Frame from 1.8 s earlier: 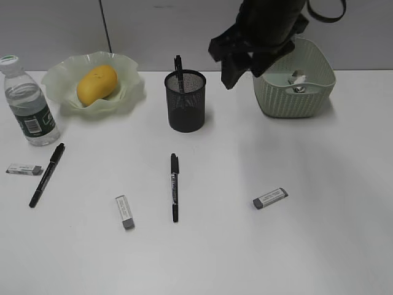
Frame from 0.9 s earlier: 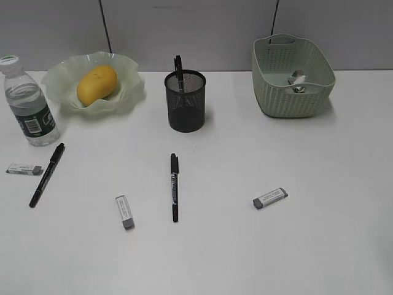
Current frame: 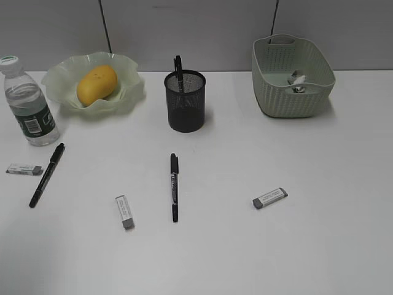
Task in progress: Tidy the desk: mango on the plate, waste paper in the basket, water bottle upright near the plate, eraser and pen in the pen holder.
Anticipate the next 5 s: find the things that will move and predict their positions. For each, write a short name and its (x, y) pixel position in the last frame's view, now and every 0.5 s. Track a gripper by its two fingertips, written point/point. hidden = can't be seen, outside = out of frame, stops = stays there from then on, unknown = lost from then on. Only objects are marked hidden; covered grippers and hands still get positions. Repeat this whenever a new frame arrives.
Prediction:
black marker pen: (47, 175) (47, 175) (47, 175) (47, 175) (49, 178) (51, 182) (53, 185) (76, 144) (107, 88) (169, 54) (185, 86)
robot's left gripper: outside outside/(18, 144) (32, 144)/(59, 150) (46, 152)/(69, 159) (50, 157)/(72, 164) (54, 156)/(74, 163) (73, 162)/(80, 165) (73, 157)/(78, 160) (118, 63)/(123, 64) outside (193, 42)/(198, 44)

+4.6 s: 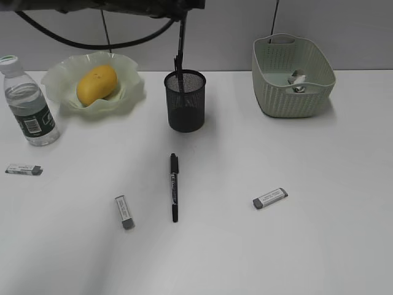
black marker pen: (181, 47) (185, 87) (185, 90) stops
robot's left gripper: (185, 3)/(191, 4) (192, 48)/(199, 50) (184, 19)/(203, 23) (147, 46)/(167, 54) (58, 52)/(82, 58) outside outside stops
robot's right gripper: outside outside outside outside outside outside outside outside (352, 158)/(385, 157) (225, 134)/(253, 132) (173, 150)/(199, 145)

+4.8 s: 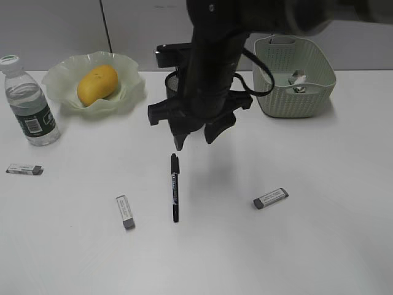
black marker pen: (175, 187) (175, 187) (175, 187) (184, 187) (174, 119) (170, 41) (163, 19) (196, 28) (198, 42) (192, 69) (188, 90)
robot's right gripper: (182, 143)/(209, 138) (168, 156)/(193, 152) (168, 167)/(191, 164) (176, 166)/(184, 164) (160, 112)/(167, 110) (153, 9)/(161, 6) outside (183, 4)/(191, 2) (186, 17)/(193, 14) (159, 32)/(166, 28) (161, 61)/(182, 50)

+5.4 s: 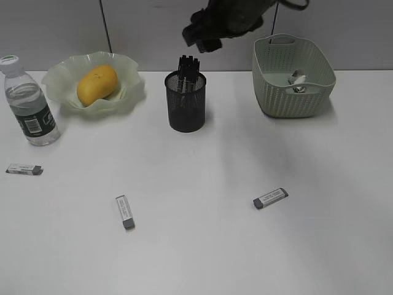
robot's left gripper: outside outside outside outside outside outside outside outside outside/(20, 148) (1, 173)/(30, 160) outside/(27, 152)
robot's right gripper: (203, 47)/(228, 34) (233, 94)/(261, 82) (282, 78)/(316, 64) (382, 175)/outside outside outside stops

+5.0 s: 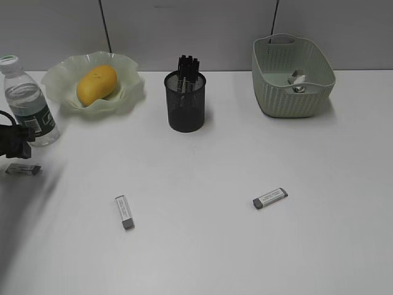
grey eraser with white sleeve: (24, 170) (24, 170) (24, 169) (25, 169) (27, 169) (29, 171) (26, 174) (39, 172) (77, 119) (133, 57) (172, 60)
robot's left gripper: outside/(27, 152) outside/(28, 151) outside/(25, 163) (10, 171)/(40, 159) (16, 168)/(38, 160) (19, 171)/(33, 165) (22, 169)/(31, 166) (32, 170)/(41, 167) (70, 123)/(79, 121) (124, 27)/(133, 24) (175, 44)/(183, 43)

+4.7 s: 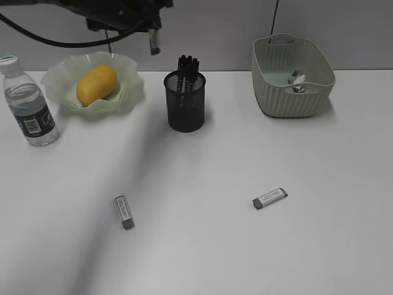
grey eraser with white sleeve: (154, 39) (181, 70) hidden hidden hidden hidden hidden hidden hidden hidden hidden
robot's left gripper: (149, 26)/(157, 23) (177, 53)/(186, 52) (164, 46)/(182, 44) (105, 64)/(129, 70) (44, 96)/(75, 105) outside outside stops
robot's right gripper: outside outside outside outside outside outside outside outside outside (295, 176)/(334, 179) (260, 181)/(292, 195)

